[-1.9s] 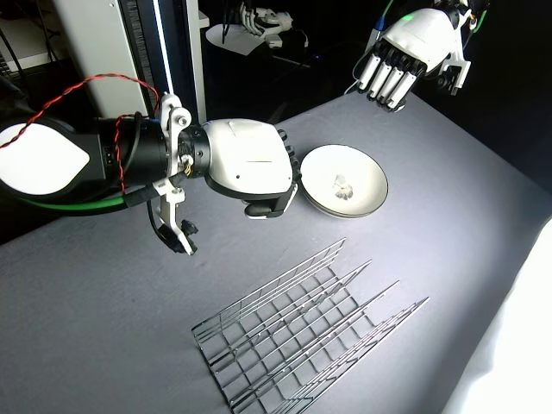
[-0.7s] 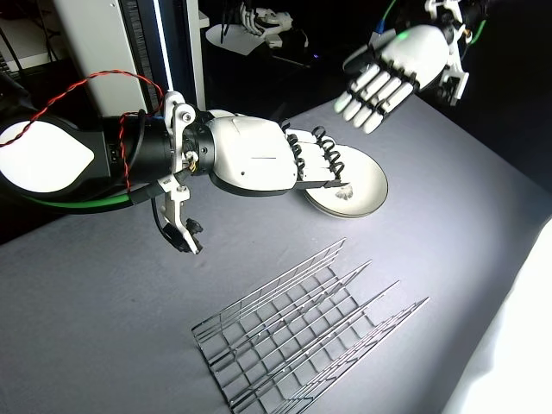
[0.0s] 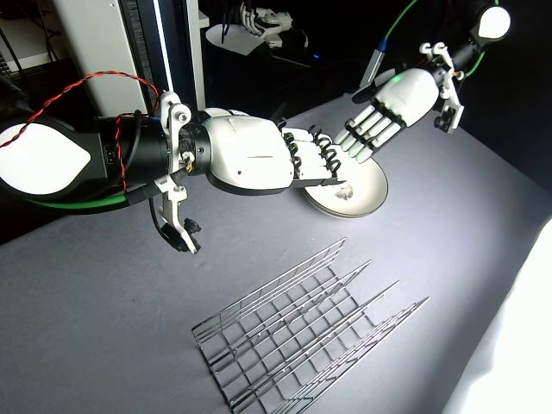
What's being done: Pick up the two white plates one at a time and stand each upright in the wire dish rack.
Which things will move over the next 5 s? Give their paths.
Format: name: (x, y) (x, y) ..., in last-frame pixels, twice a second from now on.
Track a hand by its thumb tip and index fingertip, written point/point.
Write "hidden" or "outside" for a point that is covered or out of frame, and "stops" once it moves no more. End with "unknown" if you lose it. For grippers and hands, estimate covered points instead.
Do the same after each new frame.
white plate with dark rim: (344, 180) (344, 180) (344, 180) (344, 180) (344, 180) (340, 182) (334, 184) (331, 185) stops
left robot hand: (278, 128)/(332, 145) (278, 127)/(331, 144) (277, 126)/(331, 143) (277, 126)/(330, 142) (273, 127)/(325, 142) (267, 137)/(322, 150) (253, 169)/(322, 160) (257, 189)/(325, 167) (276, 193)/(331, 172) (295, 197)/(337, 178) (309, 197)/(340, 182)
right robot hand: (354, 100)/(336, 142) (358, 112)/(342, 155) (362, 118)/(346, 162) (365, 121)/(350, 166) (362, 121)/(348, 166) (354, 123)/(338, 168) (344, 129)/(328, 173) (339, 132)/(325, 175) stops

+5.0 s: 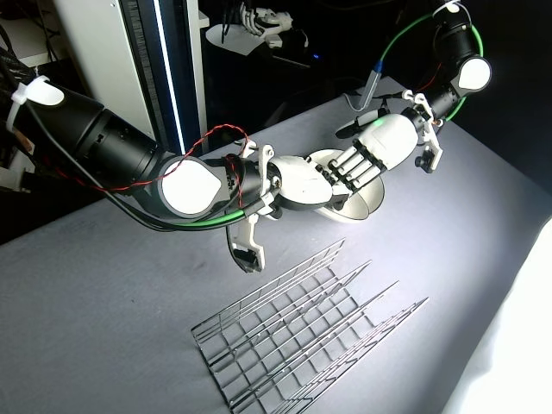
white plate with dark rim: (328, 185) (324, 185) (326, 185) (325, 183) (328, 178) (335, 164) (356, 148) (373, 150) (385, 154) (392, 182) (392, 216)
left robot hand: (309, 197)/(340, 182) (309, 189)/(333, 177) (311, 186)/(333, 173) (312, 183)/(334, 169) (318, 179)/(345, 161) (326, 162)/(358, 145) (343, 143)/(379, 126) (356, 138)/(398, 129) (367, 138)/(413, 133) (377, 156)/(425, 160) (375, 183)/(427, 191)
right robot hand: (337, 135)/(323, 176) (336, 135)/(323, 177) (338, 135)/(328, 184) (354, 126)/(348, 180) (370, 98)/(380, 150) (385, 89)/(406, 142) (392, 93)/(418, 149) (411, 100)/(437, 160) (409, 102)/(436, 167) (376, 105)/(399, 162) (360, 112)/(373, 162)

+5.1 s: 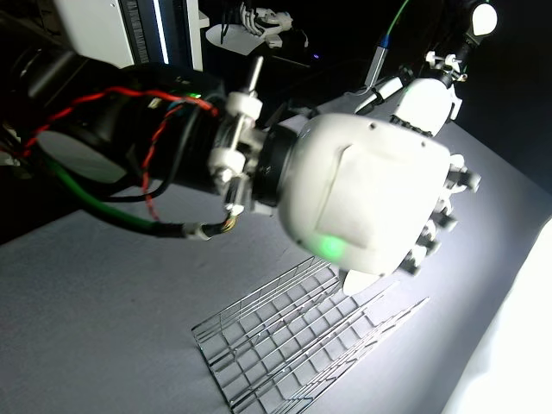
white plate with dark rim: (392, 223) (361, 263) (330, 298) (310, 322) (298, 335) (305, 339) stops
white plate with dark rim: hidden (343, 185) (343, 185) (343, 185) (343, 185) (343, 185) (346, 187) (352, 190) (351, 192) (351, 192) (357, 189)
left robot hand: (374, 188)/(427, 198) (344, 223)/(395, 242) (316, 257)/(361, 288) (296, 287)/(332, 324) (287, 290)/(334, 333) (310, 261)/(394, 317) (321, 228)/(415, 256) (320, 192)/(396, 161) (297, 185)/(368, 140) (287, 187)/(355, 144) (284, 190)/(349, 149)
right robot hand: (356, 113)/(367, 162) (350, 112)/(358, 164) (346, 114)/(354, 167) (346, 115)/(352, 169) (344, 116)/(351, 169) (343, 116)/(350, 169) (336, 117)/(348, 167) (326, 117)/(346, 163) (347, 118)/(364, 170) (355, 124)/(370, 178) (353, 127)/(368, 180)

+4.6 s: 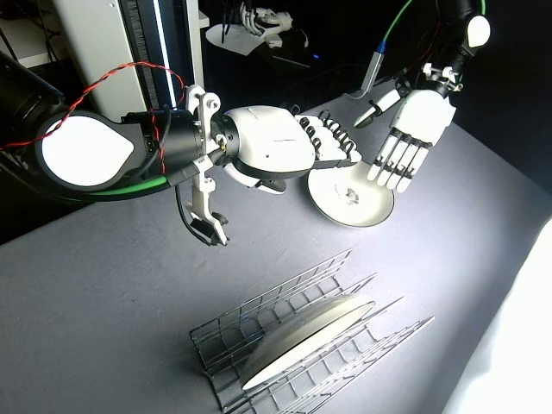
white plate with dark rim: (351, 192) (359, 189) (365, 185) (367, 185) (367, 186) (367, 186) (366, 186) (365, 185) (361, 183) (356, 185) (348, 176)
left robot hand: (285, 187)/(353, 145) (283, 191)/(348, 150) (281, 194)/(342, 155) (284, 199)/(340, 163) (308, 206)/(360, 171) (323, 208)/(370, 177) (337, 211)/(379, 182) (340, 205)/(377, 180) (346, 188)/(369, 174) (343, 185)/(366, 172) (338, 172)/(366, 160)
right robot hand: (355, 125)/(370, 179) (353, 127)/(367, 180) (351, 129)/(365, 181) (350, 129)/(364, 181) (349, 129)/(363, 182) (349, 129)/(363, 182) (349, 129)/(363, 182) (349, 129)/(363, 182) (349, 128)/(364, 181) (354, 126)/(369, 179) (372, 119)/(396, 173)

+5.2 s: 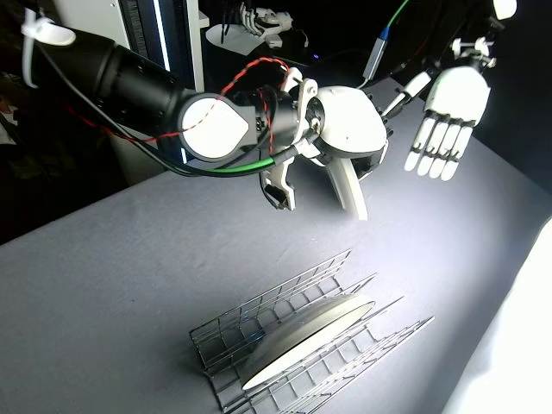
white plate with dark rim: (346, 170) (355, 151) (372, 158) (386, 175) (386, 186) (382, 196) (368, 209) (362, 218) (355, 228) (344, 245) (328, 271)
left robot hand: (337, 165)/(367, 153) (346, 144)/(379, 130) (357, 142)/(397, 130) (367, 150)/(411, 146) (366, 158)/(411, 160) (363, 164)/(408, 173) (352, 173)/(393, 190) (347, 181)/(386, 204) (343, 187)/(375, 221) (332, 203)/(359, 244) (309, 231)/(337, 273)
right robot hand: (380, 116)/(408, 170) (398, 101)/(434, 152) (403, 90)/(430, 147) (399, 89)/(426, 149) (391, 97)/(418, 150) (388, 98)/(414, 151) (385, 98)/(410, 152) (385, 98)/(410, 152) stops

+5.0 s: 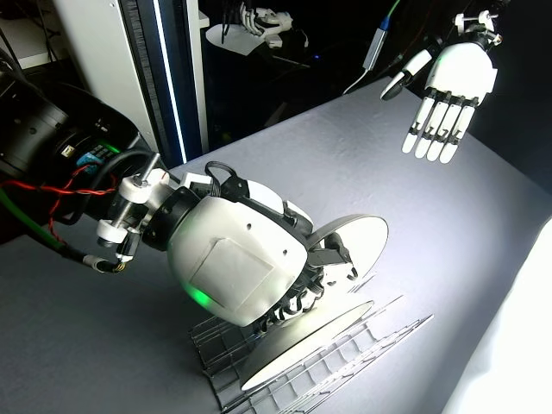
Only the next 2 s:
left robot hand: (309, 231)/(337, 273) (316, 226)/(351, 266) (323, 221)/(364, 259) (313, 192)/(390, 236) (302, 164)/(414, 215)
right robot hand: (382, 98)/(405, 153) (372, 96)/(390, 150) (362, 93)/(375, 146) (348, 88)/(355, 142) (336, 85)/(339, 138)

